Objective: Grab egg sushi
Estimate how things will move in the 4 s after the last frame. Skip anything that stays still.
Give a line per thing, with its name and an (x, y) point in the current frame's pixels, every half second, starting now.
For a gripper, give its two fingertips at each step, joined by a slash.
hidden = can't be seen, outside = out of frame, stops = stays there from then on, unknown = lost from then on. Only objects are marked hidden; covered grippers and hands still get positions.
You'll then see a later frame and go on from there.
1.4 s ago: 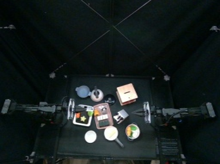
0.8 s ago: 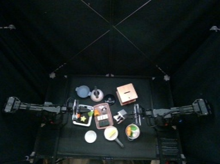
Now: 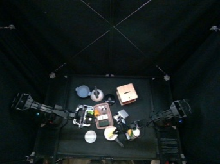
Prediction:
robot's left gripper: (96, 118)/(94, 124) (98, 119)/(96, 126) (97, 118)/(96, 125) (95, 115)/(94, 122) (94, 114)/(92, 121) stops
robot's right gripper: (114, 133)/(114, 133) (112, 139)/(110, 131) (111, 140)/(109, 132) (112, 139)/(110, 132) (112, 136)/(110, 130) (110, 136)/(109, 131) stops

